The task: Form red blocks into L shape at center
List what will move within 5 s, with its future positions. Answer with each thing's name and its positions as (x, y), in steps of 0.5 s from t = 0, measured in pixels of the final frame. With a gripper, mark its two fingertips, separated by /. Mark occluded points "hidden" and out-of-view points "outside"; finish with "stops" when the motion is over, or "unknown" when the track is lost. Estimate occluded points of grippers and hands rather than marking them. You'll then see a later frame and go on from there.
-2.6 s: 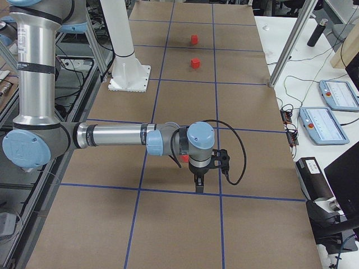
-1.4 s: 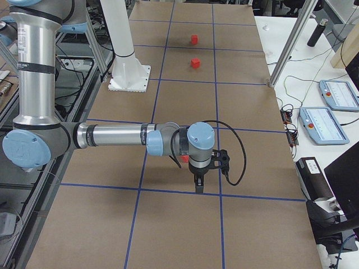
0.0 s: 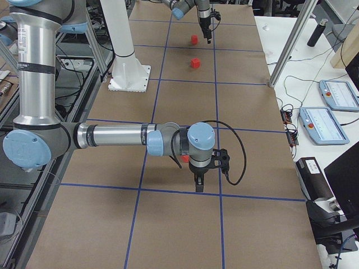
red block: (195, 63) (195, 63) (195, 63) (195, 63) (195, 63) (195, 63) (198, 64) (202, 64) (206, 67) (210, 74) (211, 77)
robot's left gripper: (205, 39)/(208, 44) (195, 51)/(199, 57) (194, 55)/(198, 62) (194, 56)/(198, 63) (194, 57)/(198, 65) (194, 59)/(197, 65) (195, 59)/(198, 63) (200, 57)/(201, 61) (207, 66)/(207, 70) (212, 73)/(212, 77) (211, 74)/(211, 78)

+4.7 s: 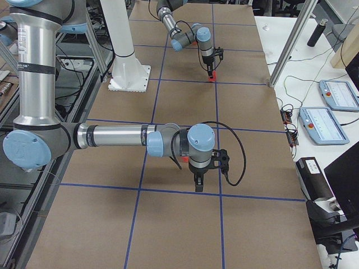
red block: (212, 76) (210, 77) (206, 78) (202, 78) stops
robot's left gripper: (212, 73)/(212, 78) (210, 74)/(210, 79) (205, 73)/(205, 78) (202, 75)/(202, 80) (200, 75)/(200, 81) (200, 73)/(199, 81) (203, 64)/(203, 72) (214, 43)/(214, 52) (223, 24)/(222, 32) (226, 17)/(225, 25) (227, 17)/(225, 25)
robot's right gripper: (198, 167)/(198, 187) (198, 167)/(199, 187) (198, 167)/(199, 187) (197, 168)/(198, 188) (197, 168)/(198, 188) (197, 168)/(198, 188) (200, 163)/(202, 182) (200, 154)/(203, 173) (192, 141)/(200, 156) (187, 141)/(197, 153) (184, 145)/(194, 157)

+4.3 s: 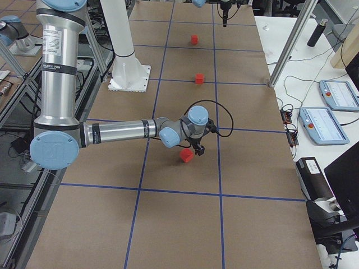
red block: (187, 155) (187, 155) (186, 156) (186, 156) (186, 156) (189, 139) (194, 116) (198, 93) (197, 80) (193, 73) (190, 69)
robot's left gripper: (226, 18)/(224, 27) (227, 17)/(225, 25) (227, 17)/(225, 25) (226, 17)/(225, 25) (226, 18)/(225, 26) (226, 18)/(225, 26) (226, 18)/(224, 26) (225, 17)/(223, 25) (217, 18)/(216, 25) (214, 19)/(214, 25) (213, 20)/(214, 26)
robot's right gripper: (187, 140)/(197, 153) (186, 144)/(196, 156) (182, 147)/(192, 159) (181, 150)/(190, 161) (181, 152)/(189, 161) (183, 150)/(188, 157) (195, 125)/(200, 132) (199, 93)/(202, 99) (192, 72)/(193, 78) (189, 70)/(190, 76) (187, 66)/(187, 71)

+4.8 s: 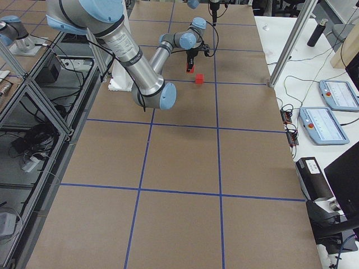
red block: (190, 68) (190, 70) (191, 72) (191, 74) (191, 76) (192, 77) stops
robot's right gripper: (187, 66)/(188, 72) (188, 68)/(188, 73) (189, 70)/(188, 75) (189, 72)/(188, 77) (189, 72)/(188, 77) (189, 74)/(188, 79) stops

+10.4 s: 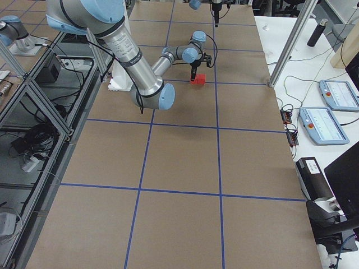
robot's left gripper: (215, 20)/(216, 27) (216, 20)/(216, 27) (211, 23)/(213, 29) (201, 27)/(202, 33) (196, 31)/(196, 37) (195, 32)/(195, 39) (195, 33)/(195, 39) (195, 34)/(195, 40) stops
robot's right gripper: (193, 74)/(192, 81) (195, 71)/(194, 79) (201, 69)/(199, 78) (207, 73)/(206, 83) (207, 75)/(207, 85) stops

